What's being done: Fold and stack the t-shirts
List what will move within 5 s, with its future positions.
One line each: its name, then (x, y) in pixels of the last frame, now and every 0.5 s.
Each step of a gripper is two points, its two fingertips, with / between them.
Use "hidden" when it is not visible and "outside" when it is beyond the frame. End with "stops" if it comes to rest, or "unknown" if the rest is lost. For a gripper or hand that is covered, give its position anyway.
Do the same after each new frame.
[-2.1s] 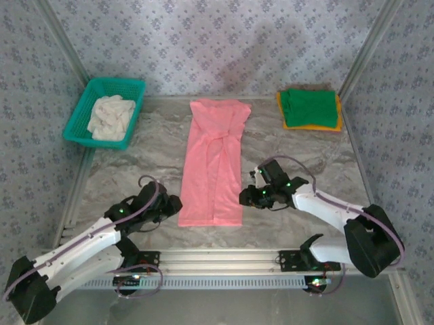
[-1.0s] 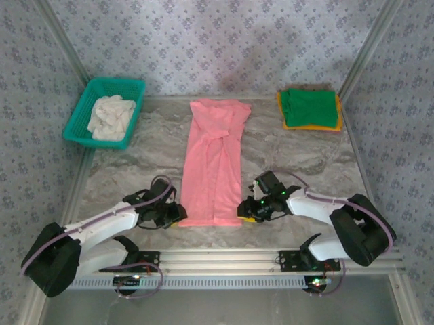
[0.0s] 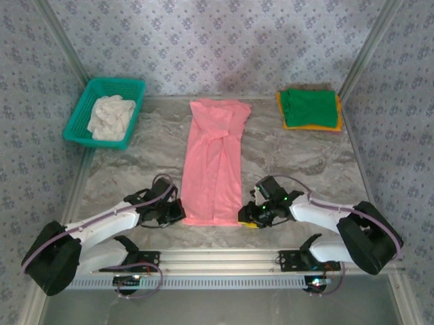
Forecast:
pink t-shirt: (214, 163) (214, 163) (214, 164) (217, 167) (217, 152) (218, 149) (218, 146) (218, 145) (218, 145) (218, 148) (218, 154)
robot's left gripper: (186, 213)/(186, 213) (186, 212)/(186, 212) (188, 216)/(188, 215) (192, 208)/(192, 208) (192, 171)/(192, 171) (194, 158)/(194, 158) (193, 143)/(198, 142) (185, 135)/(193, 134) (198, 170)/(200, 169) (201, 176)/(203, 176) (205, 172)/(208, 171)
robot's right gripper: (237, 221)/(245, 224) (232, 218)/(239, 220) (235, 220)/(236, 220) (241, 213)/(242, 214) (241, 171)/(241, 171) (241, 163)/(241, 164) (239, 148)/(241, 150) (242, 133)/(245, 135) (227, 169)/(227, 169) (230, 180)/(230, 181) (227, 180)/(228, 180)

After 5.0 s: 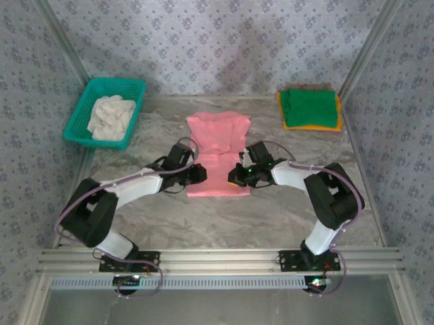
robot's left gripper: (205, 172)/(208, 172) (197, 183)/(202, 182) (179, 200)/(187, 196) (182, 201)/(191, 197) (190, 192)/(198, 188) (189, 197)/(197, 194) (193, 190)/(200, 187) (194, 191)/(198, 190) stops
robot's right gripper: (227, 180)/(228, 180) (229, 187)/(230, 187) (227, 188)/(228, 188) (226, 187)/(226, 187) (225, 187)/(226, 187) (225, 187)/(226, 187) (226, 187)/(226, 187) (228, 187)/(228, 187) (244, 189)/(251, 194) (242, 194)/(248, 199) (240, 191)/(246, 195)

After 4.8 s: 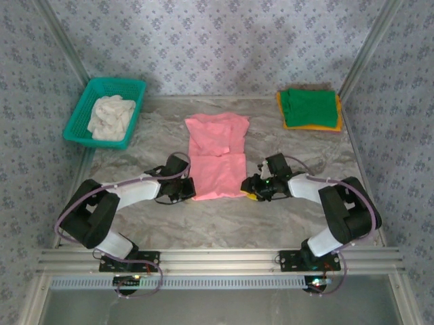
pink t-shirt: (218, 156) (218, 156) (216, 165) (214, 160) (214, 151) (215, 145) (217, 140) (218, 136) (216, 136) (216, 136) (234, 126)
robot's left gripper: (195, 191)/(196, 191) (195, 191)/(196, 191) (194, 194)/(194, 194) (191, 182)/(191, 182) (189, 138)/(189, 138) (188, 121)/(188, 121) (181, 96)/(191, 93) (202, 133)/(204, 132) (199, 132)/(201, 132) (199, 132)/(201, 132) (191, 134)/(204, 129)
robot's right gripper: (240, 190)/(246, 194) (242, 193)/(243, 194) (242, 195)/(242, 196) (241, 183)/(241, 183) (238, 133)/(239, 134) (239, 121)/(239, 121) (241, 94)/(244, 98) (233, 130)/(238, 133) (239, 126)/(247, 130) (224, 130)/(231, 133) (234, 130)/(235, 130)

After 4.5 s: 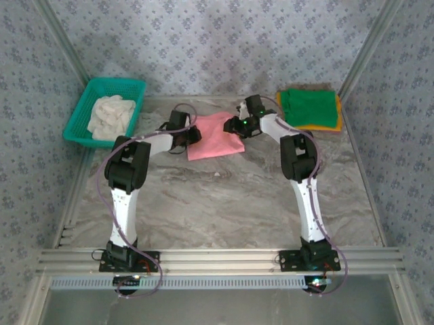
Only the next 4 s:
pink t-shirt: (216, 136) (234, 126) (253, 116) (268, 108) (283, 100) (296, 95) (305, 98) (307, 103) (307, 103)
robot's left gripper: (199, 132)/(201, 132) (191, 134)/(204, 129) (168, 136)/(184, 130) (165, 143)/(182, 137) (166, 148)/(183, 143) (167, 146)/(184, 140) (143, 132)/(166, 124) (115, 163)/(139, 154) (112, 162)/(135, 155)
robot's right gripper: (223, 130)/(231, 133) (235, 130)/(236, 130) (263, 110)/(264, 110) (282, 89)/(283, 89) (295, 84)/(296, 84) (306, 77)/(307, 77) (316, 85)/(334, 84) (316, 106)/(341, 111) (301, 161)/(325, 165)

